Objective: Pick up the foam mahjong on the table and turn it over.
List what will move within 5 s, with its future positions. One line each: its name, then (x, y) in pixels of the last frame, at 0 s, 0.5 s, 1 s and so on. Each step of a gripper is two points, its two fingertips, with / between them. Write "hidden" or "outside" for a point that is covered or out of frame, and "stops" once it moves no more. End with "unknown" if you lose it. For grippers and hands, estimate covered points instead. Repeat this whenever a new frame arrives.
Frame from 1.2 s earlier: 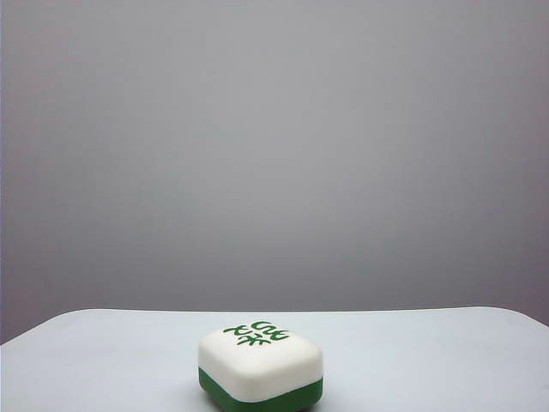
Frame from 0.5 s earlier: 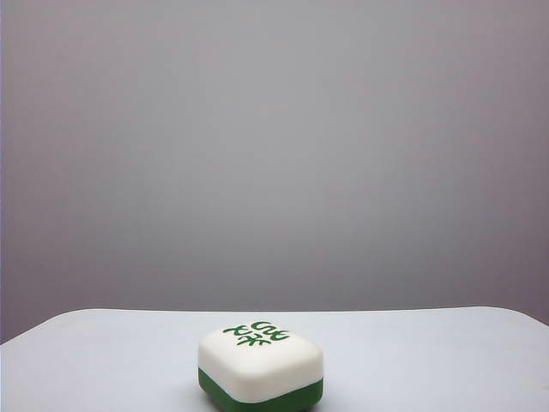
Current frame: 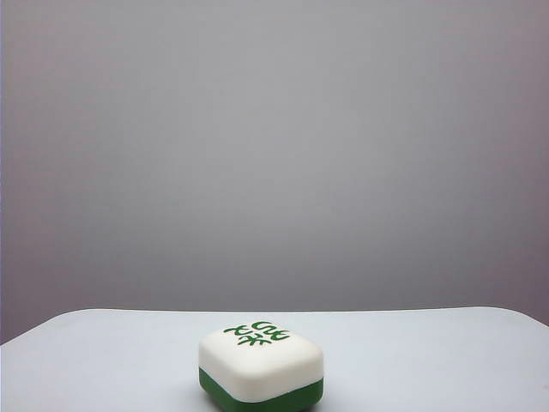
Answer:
white and green foam mahjong tile: (261, 367) (261, 367) (261, 367) (261, 367) (262, 367) (291, 351) (367, 322) (347, 336) (278, 361) (256, 376) (255, 377)
robot's left gripper: outside (16, 118)/(16, 118) outside (14, 142)/(15, 141) (27, 136)/(27, 135) (31, 136)/(31, 136) (32, 134)/(32, 134) (32, 134)/(32, 133) (29, 138)/(30, 138) (29, 139)/(29, 139) (5, 161)/(5, 160)
robot's right gripper: outside (439, 134)/(440, 135) (331, 234)/(346, 252) (297, 303)/(321, 328) (282, 332)/(308, 357) (305, 343)/(307, 345) (378, 291)/(380, 290) (340, 313)/(342, 311) (256, 334)/(277, 326) (191, 223)/(217, 231) (322, 201)/(344, 212)

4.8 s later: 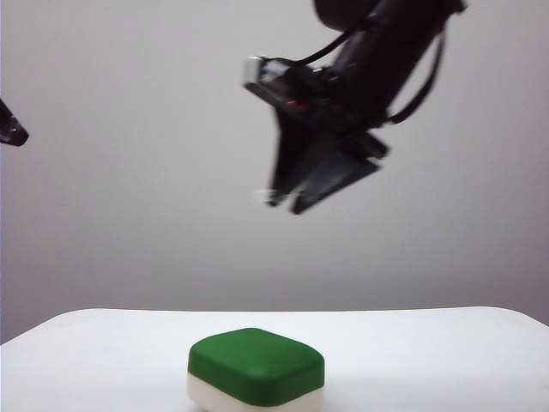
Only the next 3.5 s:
robot's left gripper: (25, 143)/(25, 142) outside outside outside outside outside outside outside
robot's right gripper: (267, 200)/(288, 209) (367, 153)/(379, 160) (492, 59)/(493, 59) outside outside outside outside outside

